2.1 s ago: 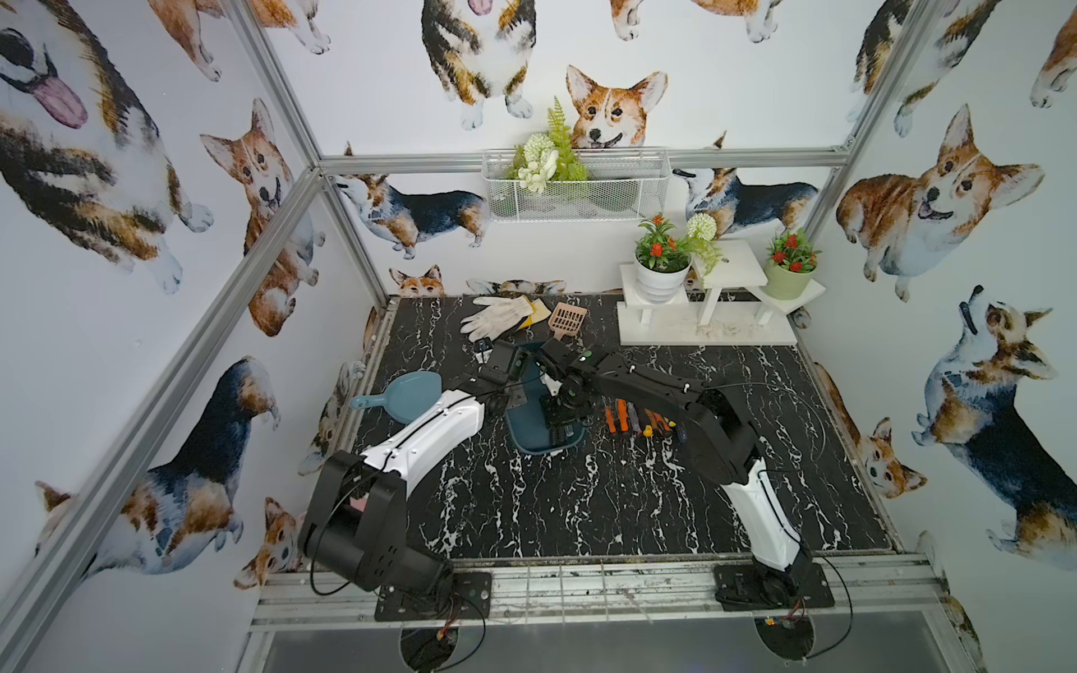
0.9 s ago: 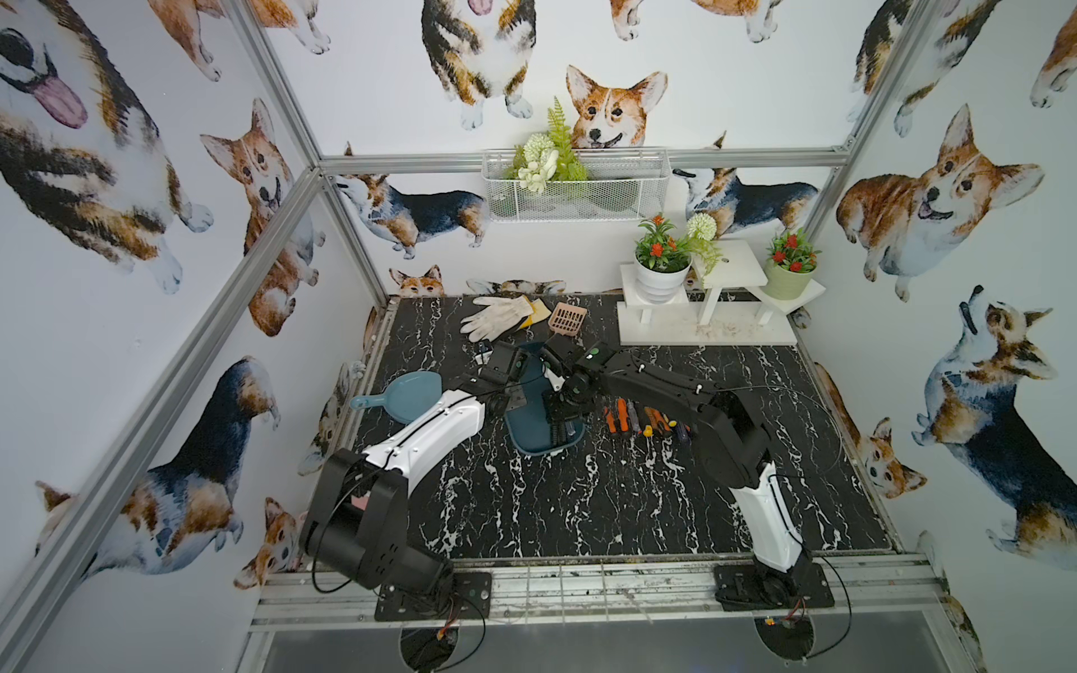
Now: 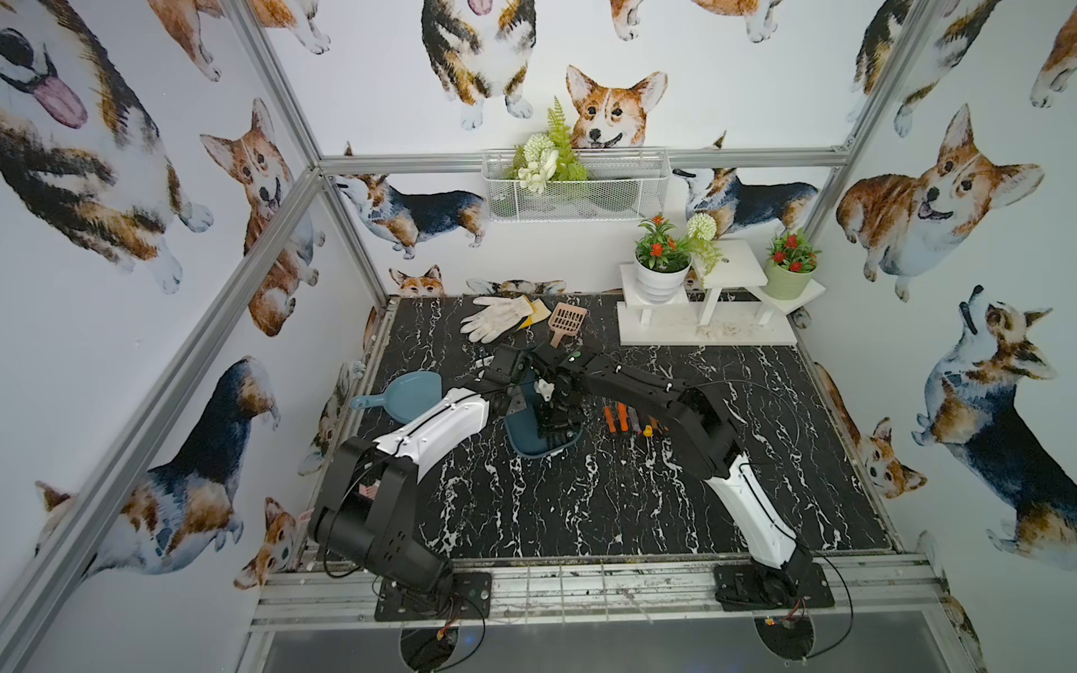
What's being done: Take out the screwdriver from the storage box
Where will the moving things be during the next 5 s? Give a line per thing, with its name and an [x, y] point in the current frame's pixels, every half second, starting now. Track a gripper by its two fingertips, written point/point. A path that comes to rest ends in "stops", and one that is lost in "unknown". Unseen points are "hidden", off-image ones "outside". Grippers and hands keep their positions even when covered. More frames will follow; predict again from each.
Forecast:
black-handled screwdriver: [550, 427] [555, 425] [564, 413] [595, 402] [625, 403] [632, 409] stops
right gripper: [545, 434]/[557, 431] [551, 429]/[559, 427] [561, 417]/[567, 416] [591, 408]/[598, 406] [622, 410]/[628, 409] [626, 417]/[636, 415] [618, 408]/[633, 407] [594, 398]/[611, 396] [555, 418]/[570, 414] [554, 428]/[569, 425] [556, 432]/[567, 429]

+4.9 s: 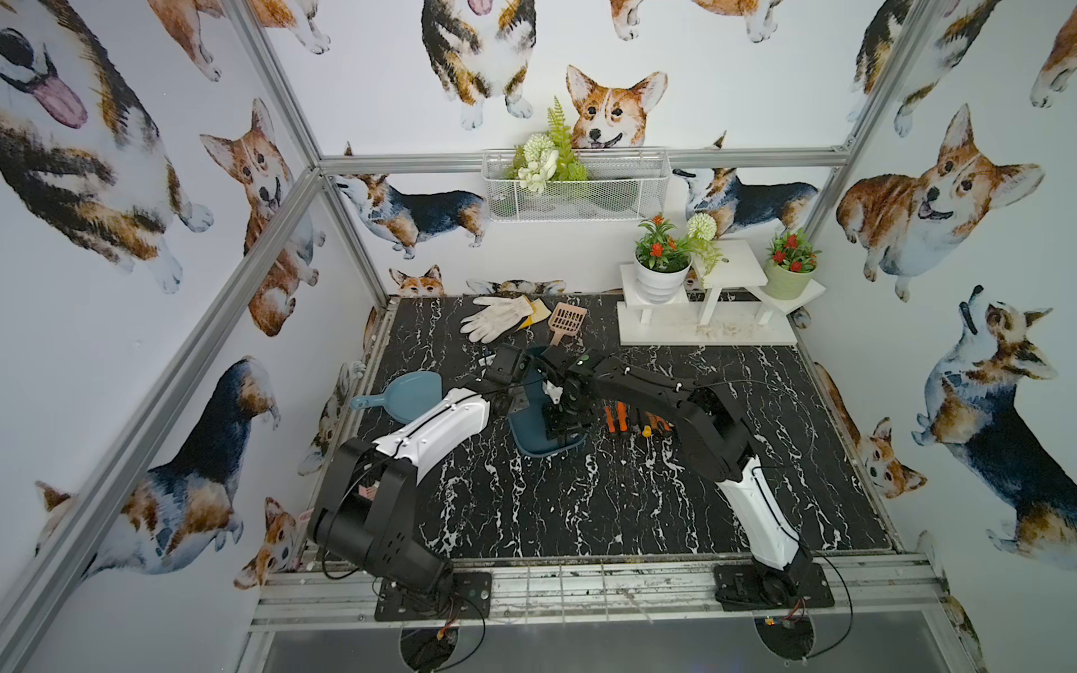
black-handled screwdriver: [560, 424] [561, 423] [562, 421] [566, 413] [579, 401] [606, 391] [640, 391] [655, 400] [661, 408] stops
right gripper: [555, 432]/[567, 429] [557, 430]/[566, 427] [558, 427]/[566, 425] [563, 419]/[570, 417] [576, 408]/[583, 406] [603, 397]/[610, 395] [636, 397]/[643, 395] [652, 407]/[659, 406] [658, 417]/[665, 415] stops

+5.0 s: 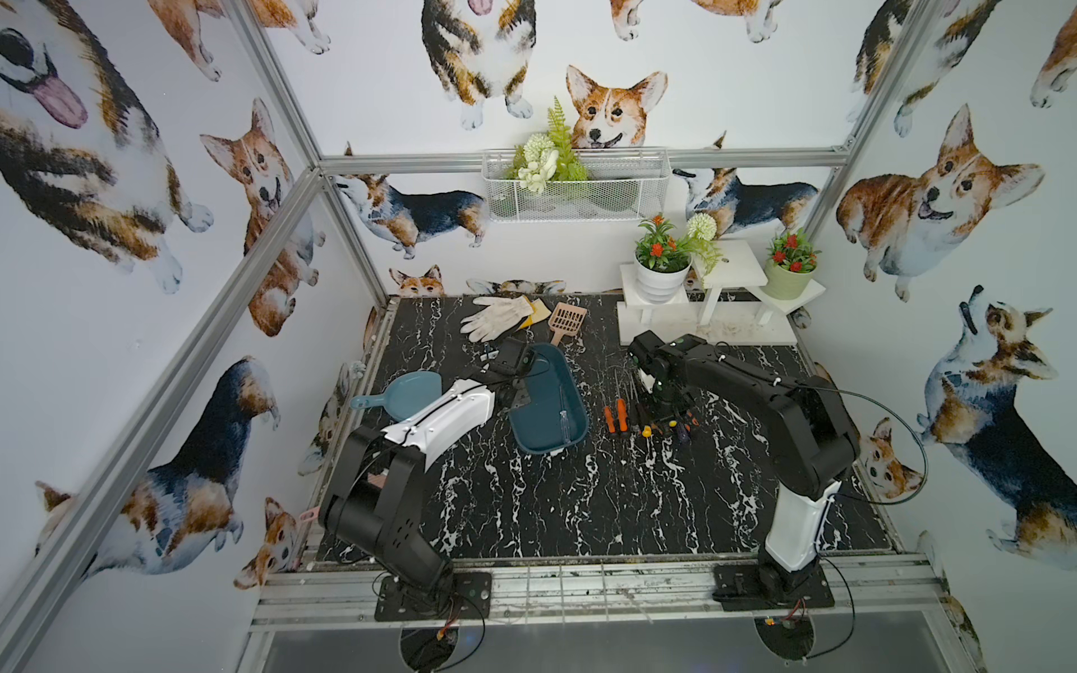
right gripper: [661, 421]/[670, 419] [657, 417]/[672, 416] [649, 408]/[664, 406] [621, 395]/[636, 394] [590, 402]/[605, 400] [564, 418]/[579, 414] [559, 426]/[574, 423] [560, 430]/[572, 427] [560, 432]/[569, 430] [562, 427]/[569, 425] [567, 420]/[573, 418]

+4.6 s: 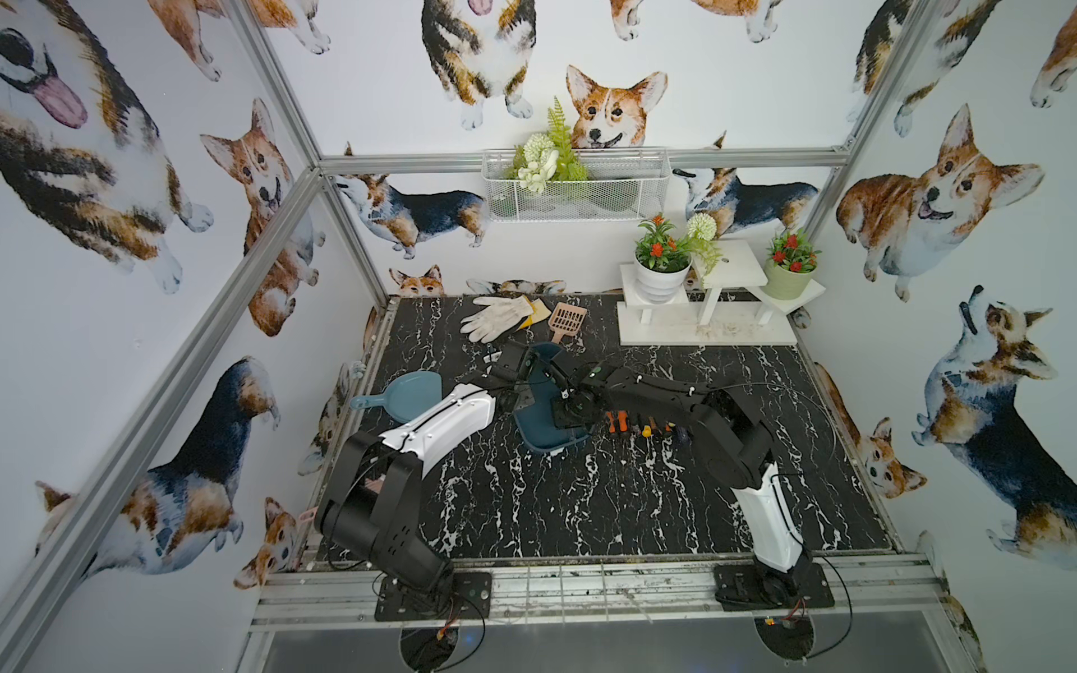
clear-handled screwdriver: hidden hidden [580, 411] [602, 399] [637, 397] [656, 407] stops
right gripper: [562, 426]/[569, 424] [568, 418]/[574, 417] [575, 409]/[582, 407] [599, 397]/[605, 395] [632, 394]/[639, 392] [651, 404]/[658, 402] [650, 413]/[656, 411] [649, 416]/[657, 415] [646, 414]/[659, 412] [648, 400]/[664, 399] [682, 394]/[699, 395]

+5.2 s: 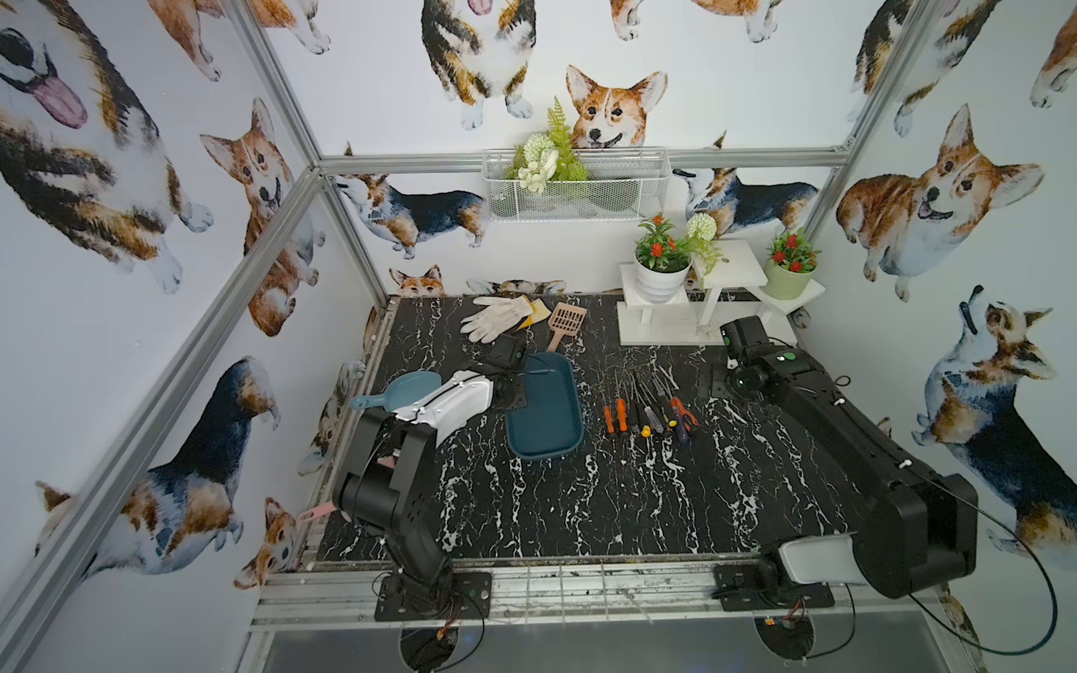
left gripper: [520, 405]/[503, 407] [521, 403]/[501, 405] [514, 402]/[493, 404] [493, 403]/[475, 404] [473, 403]/[457, 404] [460, 401]/[443, 400] [466, 402]/[451, 400] stops
right gripper: [703, 394]/[720, 397] [714, 403]/[731, 409] [720, 407]/[736, 414] [719, 403]/[735, 409] [718, 399]/[733, 403] [717, 397]/[732, 400] [713, 397]/[728, 401] [705, 403]/[720, 405] [714, 407]/[729, 408] [721, 404]/[736, 406] [722, 404]/[737, 405]

